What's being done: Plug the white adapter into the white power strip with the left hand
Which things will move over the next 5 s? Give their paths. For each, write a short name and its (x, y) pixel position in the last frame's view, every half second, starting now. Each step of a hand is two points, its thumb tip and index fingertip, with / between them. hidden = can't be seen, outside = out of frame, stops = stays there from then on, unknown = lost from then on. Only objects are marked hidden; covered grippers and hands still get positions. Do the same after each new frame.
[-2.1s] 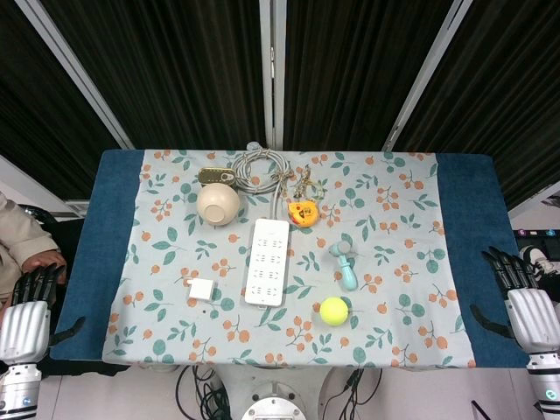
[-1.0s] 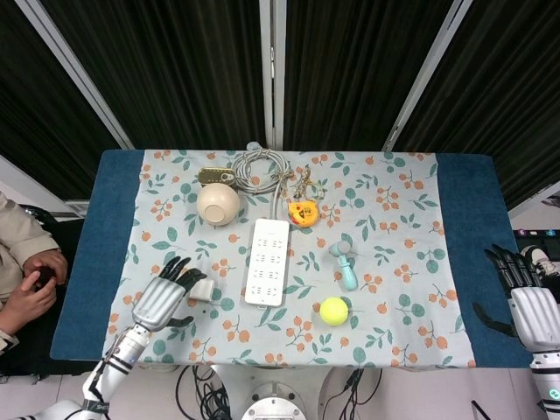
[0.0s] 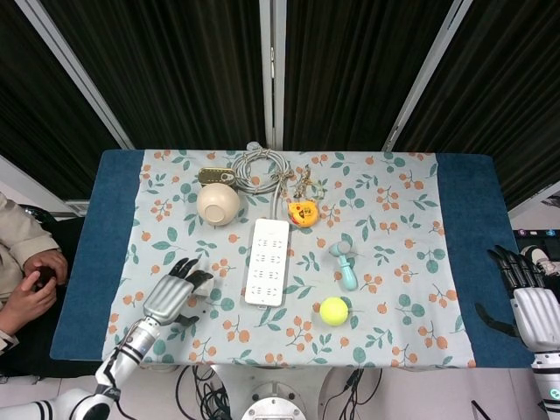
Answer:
white adapter: (201, 287) (200, 285) (200, 285) (200, 285) (203, 283) (208, 276) (218, 264) (226, 267) stops
left robot hand: (199, 318)/(213, 276) (197, 312)/(211, 270) (201, 301)/(210, 273) (201, 297)/(210, 276) (208, 293)/(214, 277) (214, 284)/(215, 273) (222, 270)/(223, 261) (225, 272)/(225, 261) (222, 275)/(223, 255) (223, 278)/(226, 254) (226, 279)/(229, 257)
right robot hand: (476, 304)/(487, 249) (479, 304)/(493, 251) (480, 304)/(493, 251) (481, 304)/(493, 251) (482, 305)/(494, 252) (484, 305)/(498, 252) stops

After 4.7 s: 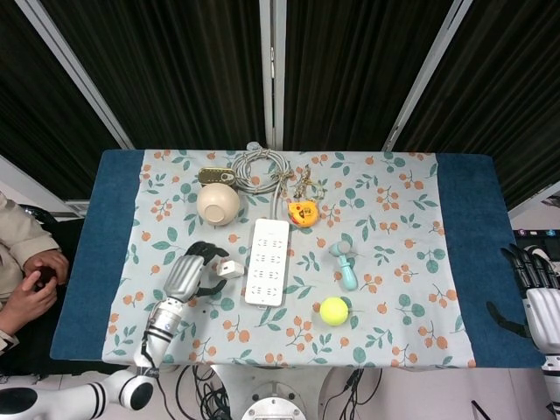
white adapter: (230, 270) (230, 270) (230, 269) (233, 265) (246, 253) (255, 251) (255, 250) (254, 250) (254, 250) (257, 252) (259, 253)
left robot hand: (225, 280)/(228, 255) (227, 279)/(229, 258) (229, 276)/(229, 260) (231, 271)/(232, 256) (243, 260)/(247, 245) (255, 259)/(262, 243) (254, 258)/(262, 243) (253, 258)/(261, 243) (253, 258)/(261, 243) (255, 259)/(265, 244) (256, 260)/(266, 245)

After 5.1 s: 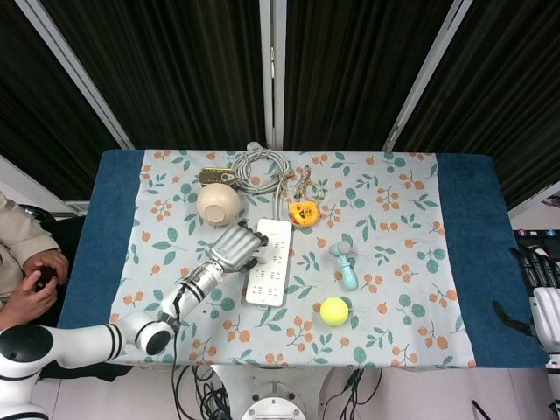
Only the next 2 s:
left robot hand: (256, 260)/(266, 245) (259, 261)/(268, 246) (256, 264)/(268, 248) (185, 272)/(186, 245) (113, 280)/(104, 243)

